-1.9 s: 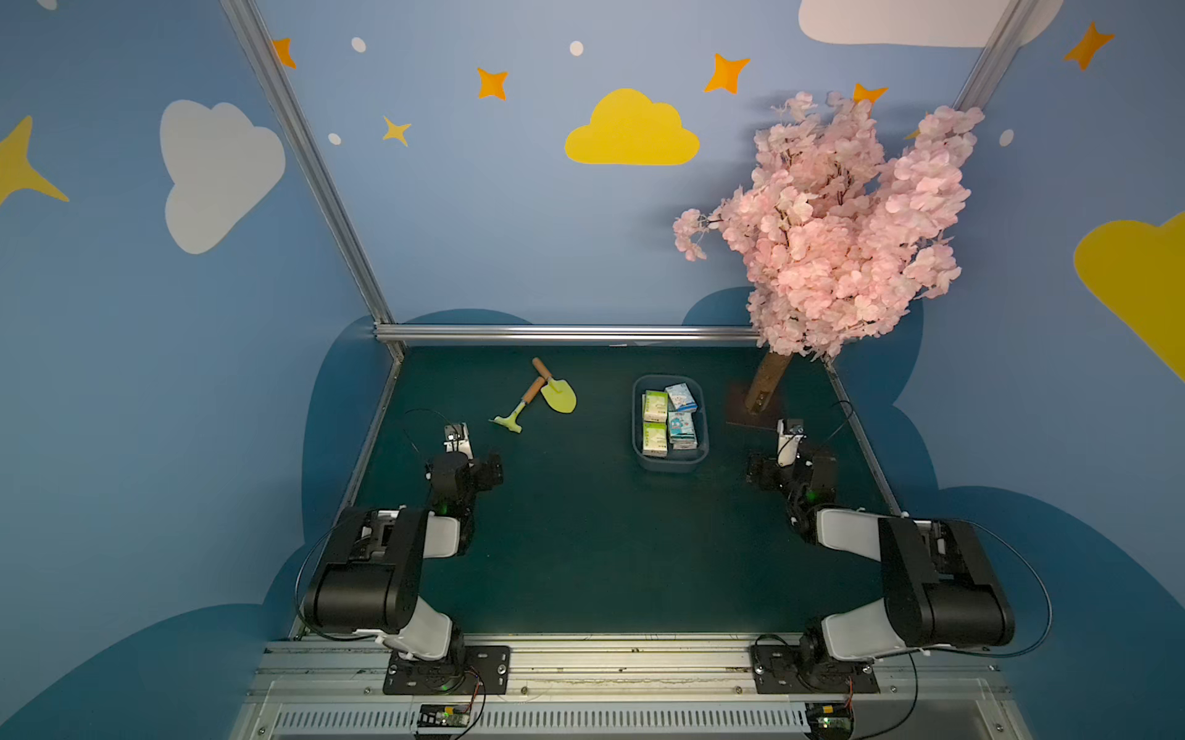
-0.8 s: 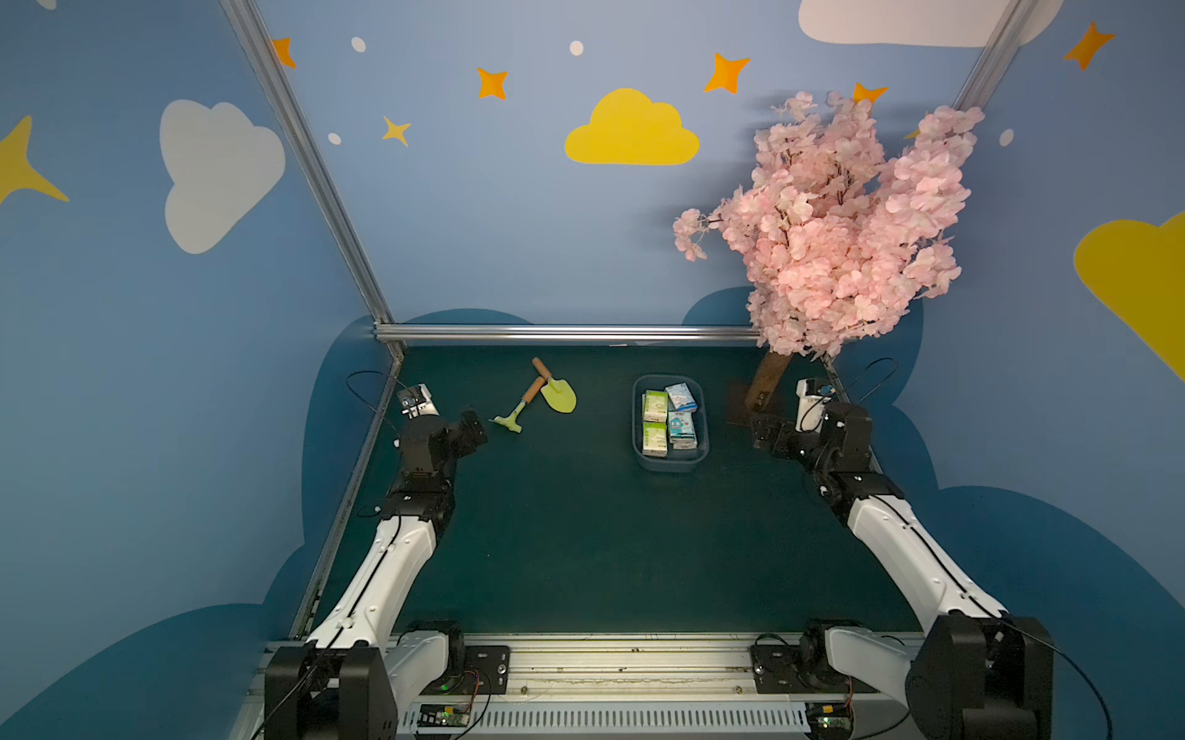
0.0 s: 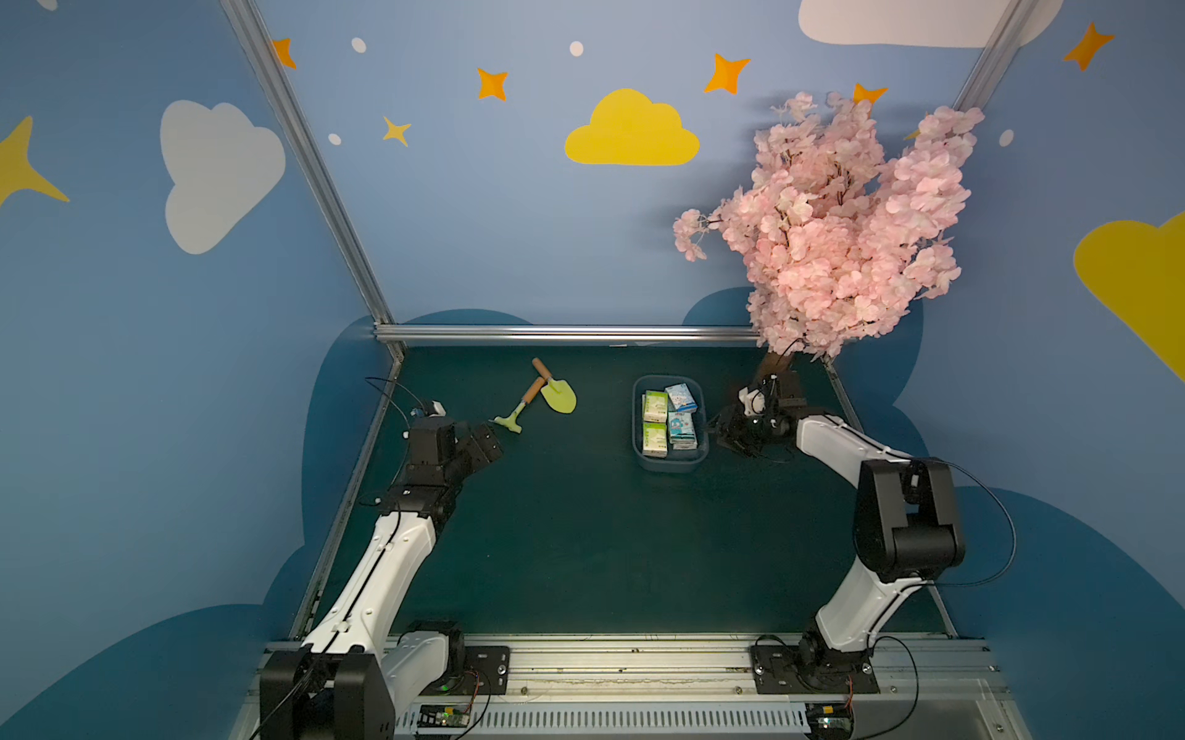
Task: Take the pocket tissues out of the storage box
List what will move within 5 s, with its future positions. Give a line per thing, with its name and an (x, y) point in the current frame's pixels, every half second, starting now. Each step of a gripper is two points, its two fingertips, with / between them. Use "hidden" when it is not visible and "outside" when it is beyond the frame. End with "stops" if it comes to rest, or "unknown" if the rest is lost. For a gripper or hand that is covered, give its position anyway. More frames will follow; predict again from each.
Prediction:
blue plastic storage box: (668, 424) (668, 424) (663, 433) (627, 447) (605, 450) stops
green tissue pack: (655, 405) (655, 405) (650, 414) (613, 430) (591, 433) stops
green tissue pack: (654, 438) (654, 438) (646, 448) (612, 465) (592, 468) stops
teal tissue pack: (681, 427) (681, 427) (676, 437) (640, 451) (619, 453) stops
light blue tissue pack: (679, 398) (679, 398) (678, 407) (641, 420) (618, 422) stops
left gripper: (500, 453)/(491, 433) (498, 457)/(491, 437) (498, 455)/(489, 435) (501, 451)/(493, 431) (517, 443)/(509, 422) (544, 428)/(537, 406) (584, 422)/(575, 404) (602, 415)/(572, 415) (603, 419)/(571, 419) stops
right gripper: (709, 437)/(718, 427) (702, 438)/(713, 437) (698, 448)/(707, 448) (662, 461)/(673, 460) (642, 461)/(652, 459) (641, 453)/(651, 453) (679, 445)/(691, 448) (730, 460)/(739, 443) (741, 466)/(750, 447) (752, 472)/(761, 451) (752, 472)/(761, 451)

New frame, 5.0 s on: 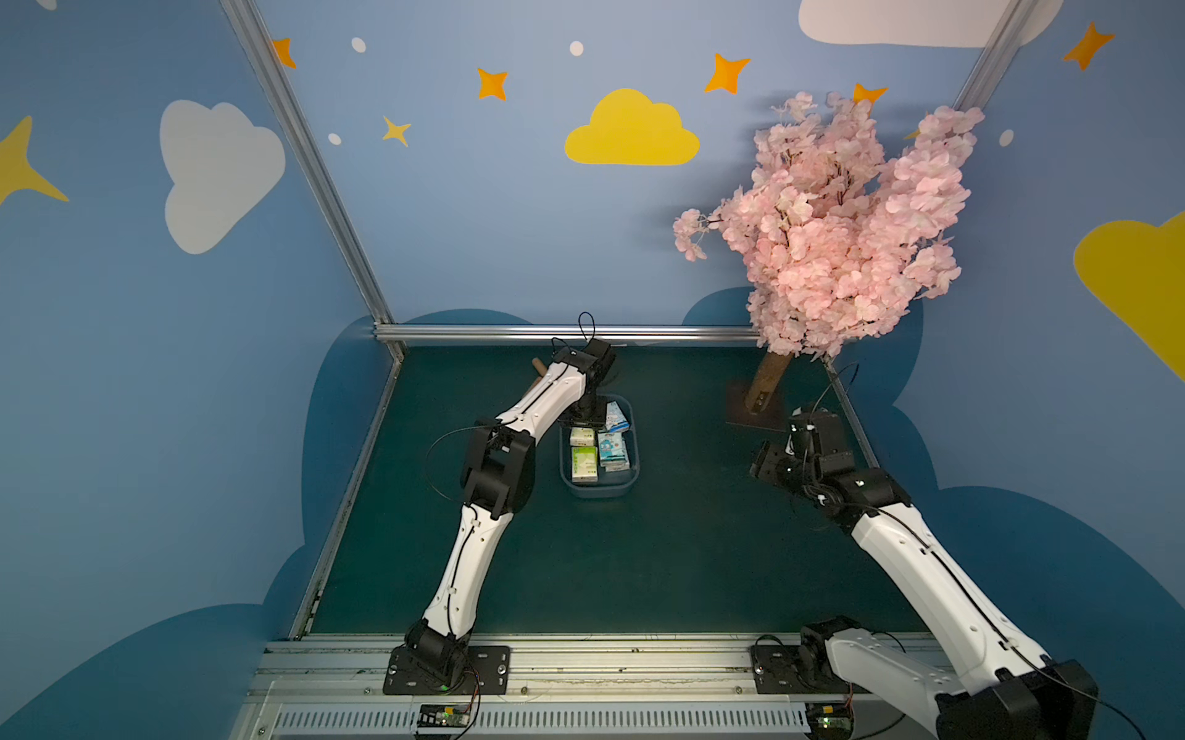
green tissue pack: (583, 429) (574, 416) (537, 464) (535, 485) (532, 506) (532, 515) stops
left gripper: (596, 425)/(570, 425) (589, 413)/(561, 411) (552, 461)/(522, 459) (549, 481)/(520, 480) (547, 502)/(517, 500) (551, 512)/(513, 510) (556, 496)/(512, 494) (577, 464)/(536, 462) (602, 451)/(562, 449) (608, 455)/(567, 453) (605, 459)/(568, 457)
right gripper: (752, 472)/(761, 451) (737, 468)/(746, 448) (728, 468)/(739, 450) stops

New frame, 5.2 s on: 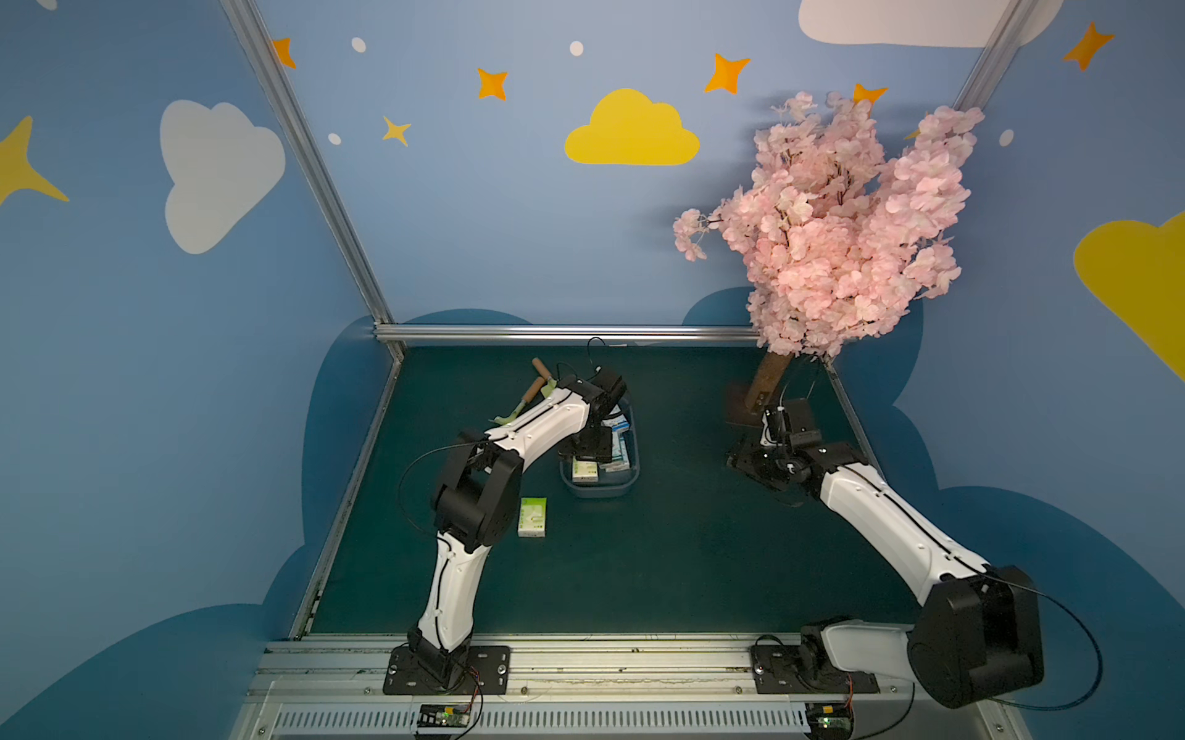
green tissue pack: (585, 464) (585, 464) (583, 462) (580, 481) (576, 517) stops
left gripper: (604, 461)/(568, 459) (598, 462)/(570, 461) (596, 461)/(568, 461) (594, 477)/(565, 479) (592, 513)/(561, 513) (593, 516)/(563, 516) (597, 516)/(562, 514) (605, 510)/(561, 508) (603, 491)/(570, 486) (575, 473)/(557, 457) (538, 466)/(528, 443)
right gripper: (728, 464)/(739, 448) (728, 464)/(739, 448) (728, 464)/(739, 448) (726, 466)/(737, 450) (722, 469)/(734, 452) (724, 472)/(735, 455) (726, 474)/(737, 455) (728, 474)/(737, 455) (715, 468)/(724, 445) (669, 451)/(677, 428) (619, 440)/(634, 424)

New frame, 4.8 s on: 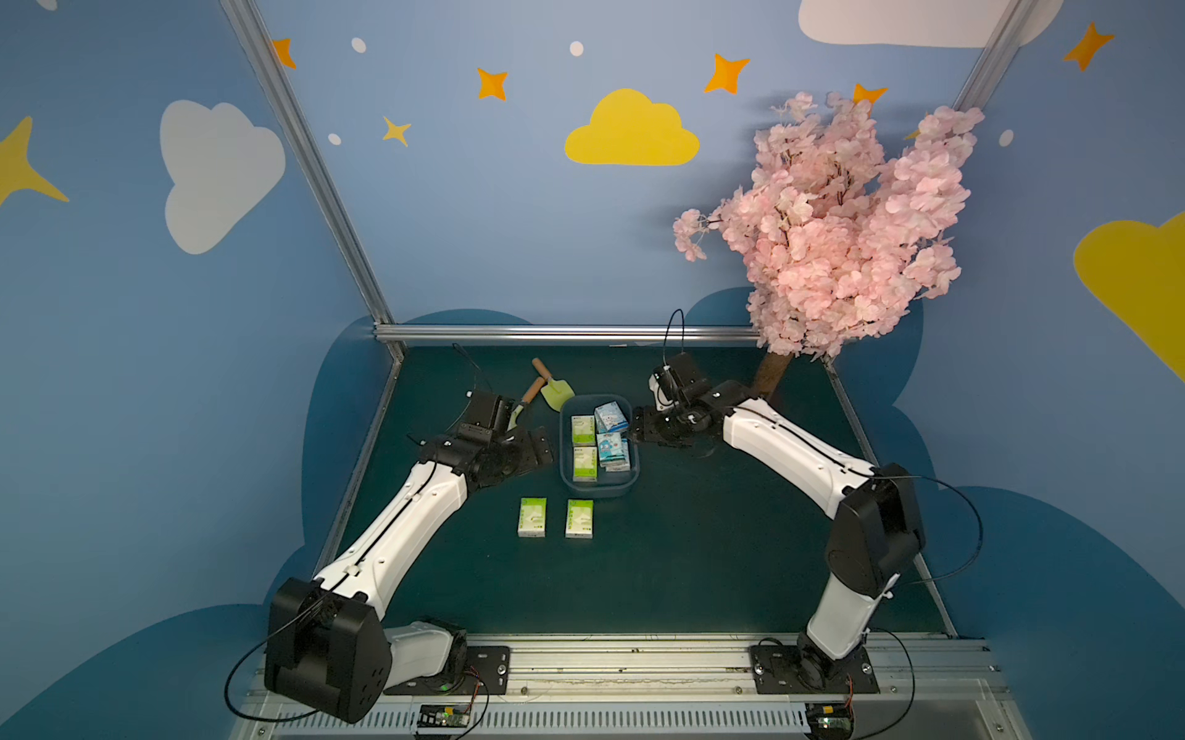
teal tissue pack: (613, 450) (613, 450) (613, 450) (613, 450) (613, 450) (620, 463) (631, 498) (633, 512) (631, 518) stops
left gripper: (550, 462)/(541, 438) (520, 472)/(509, 450) (517, 477)/(506, 457) (518, 477)/(509, 457) (520, 476)/(511, 455) stops
right gripper: (633, 438)/(639, 416) (598, 442)/(628, 437) (592, 450)/(631, 444) (597, 453)/(628, 447) (598, 453)/(628, 449) (604, 468)/(635, 464) (615, 503)/(648, 499) (617, 516)/(650, 514) stops

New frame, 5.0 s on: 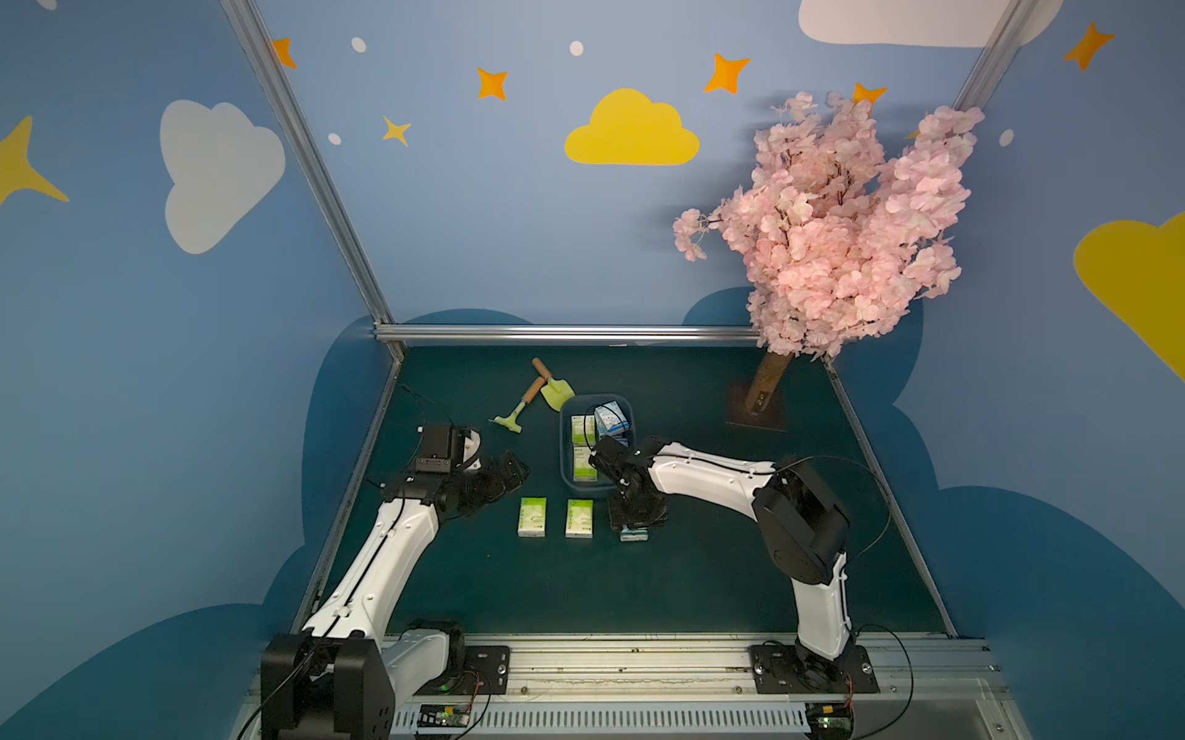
light blue tissue pack: (611, 418) (611, 418) (611, 418) (611, 418) (611, 418) (611, 418) (611, 418) (611, 418) (611, 418) (613, 416) (634, 423)
left gripper: (528, 475)/(518, 457) (526, 475)/(517, 457) (530, 465)/(519, 446) (531, 461)/(520, 440) (531, 461)/(520, 440) (531, 459)/(520, 438) stops
right gripper: (617, 525)/(652, 524) (611, 525)/(657, 522) (608, 491)/(651, 488) (606, 450)/(644, 445) (598, 427)/(635, 420) (594, 420)/(631, 413) (593, 421)/(630, 414) (595, 423)/(627, 414) (598, 424)/(626, 414) (600, 420)/(628, 413) (621, 426)/(649, 418)

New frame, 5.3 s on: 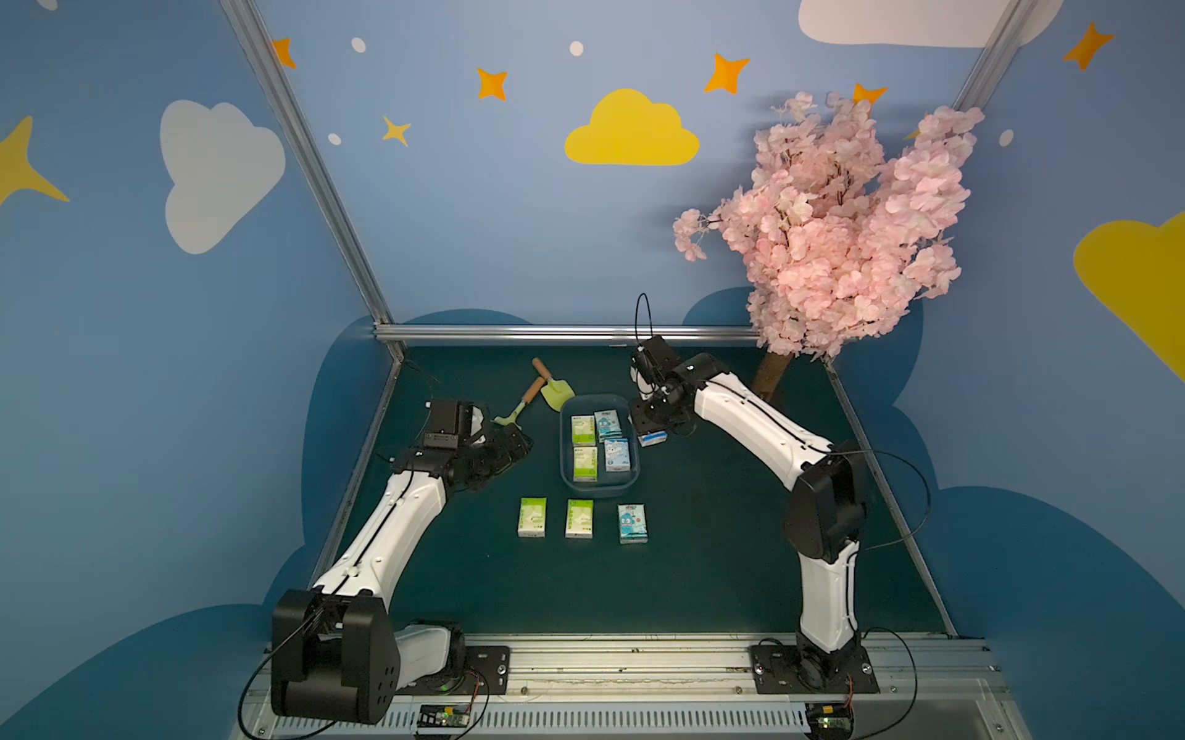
light blue tissue pack: (648, 427) (679, 472) (688, 499) (687, 512) (684, 519) stops
left gripper: (531, 450)/(520, 431) (536, 451)/(525, 432) (538, 451)/(527, 433) (539, 451)/(528, 433) (540, 452)/(529, 434) (540, 451)/(529, 433) (548, 451)/(539, 431) (574, 456)/(568, 429) (602, 457)/(586, 437) (611, 457)/(576, 454) (609, 461)/(572, 457)
right gripper: (635, 429)/(663, 422) (664, 472)/(695, 466) (672, 498)/(704, 494) (671, 509)/(703, 505) (668, 514)/(703, 511) (664, 513)/(706, 509) (667, 495)/(706, 488) (687, 472)/(705, 451) (719, 470)/(715, 433) (740, 490)/(727, 448) (743, 501)/(724, 459)

